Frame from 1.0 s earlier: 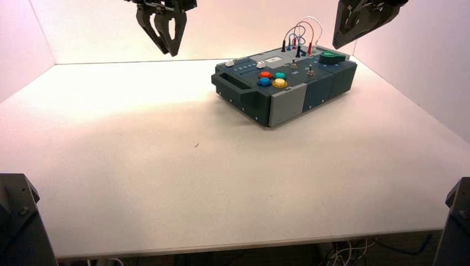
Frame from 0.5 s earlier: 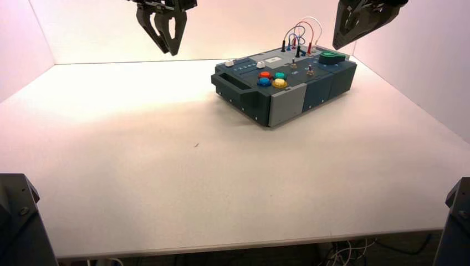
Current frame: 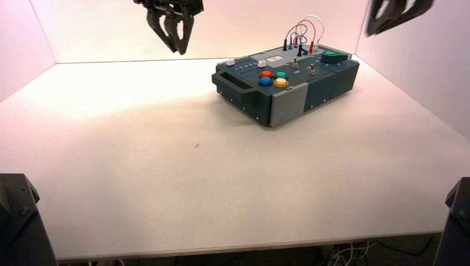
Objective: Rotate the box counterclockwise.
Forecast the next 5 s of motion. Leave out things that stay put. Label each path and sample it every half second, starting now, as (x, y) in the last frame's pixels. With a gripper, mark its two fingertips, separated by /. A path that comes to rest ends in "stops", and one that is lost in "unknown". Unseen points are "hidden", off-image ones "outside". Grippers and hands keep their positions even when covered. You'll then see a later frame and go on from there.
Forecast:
dark control box with buttons and wires: (284, 82) (284, 82) (284, 82) (284, 82) (284, 82) (276, 83) (266, 85) (253, 90) (248, 94) (244, 97) (241, 101)
robot's left gripper: (169, 47)/(185, 54) (184, 52)/(199, 58) (184, 63)/(198, 69) (191, 63)/(204, 69) (205, 59)/(218, 64) (212, 64)/(225, 69) (202, 78)/(214, 83) (196, 77)/(210, 82) (194, 79)/(208, 84) (185, 60)/(199, 64) (161, 22)/(177, 25)
robot's right gripper: (373, 27)/(394, 26) (381, 48)/(382, 48) (378, 60)/(379, 60) (365, 70)/(365, 70) (359, 74)/(359, 74) (349, 67)/(350, 67) (329, 63)/(329, 63) (307, 63)/(307, 63) (296, 63)/(296, 63) (278, 63)/(278, 63) (286, 46)/(287, 46)

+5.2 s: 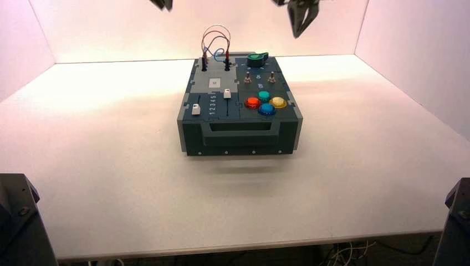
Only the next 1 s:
robot's left gripper: (154, 4)/(171, 7) outside (147, 11)/(184, 19)
robot's right gripper: (295, 33)/(296, 32) outside outside

